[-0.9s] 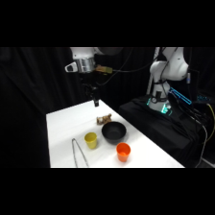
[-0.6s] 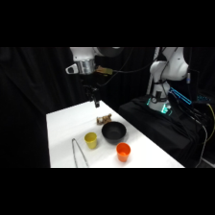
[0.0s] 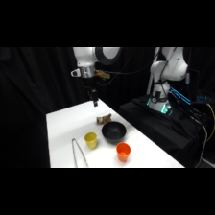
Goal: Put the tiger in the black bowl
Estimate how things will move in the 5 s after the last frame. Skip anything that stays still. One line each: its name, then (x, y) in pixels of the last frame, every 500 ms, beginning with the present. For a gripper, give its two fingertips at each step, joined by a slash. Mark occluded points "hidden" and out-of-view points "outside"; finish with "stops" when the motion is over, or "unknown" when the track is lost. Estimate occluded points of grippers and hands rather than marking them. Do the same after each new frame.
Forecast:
plush tiger toy: (104, 120) (104, 120) (104, 120) (104, 120) (104, 120) (103, 119) (103, 115) (110, 116) (116, 117) (120, 120) (118, 127)
gripper: (92, 100)/(96, 106) (96, 103)/(99, 109) (101, 108)/(103, 114) (103, 115)/(105, 121) (103, 120)/(104, 124) (102, 121)/(103, 123) (101, 114)/(101, 116) (106, 112)/(107, 113) (115, 115)/(117, 117) (117, 121)/(119, 123) (115, 128)/(117, 130)

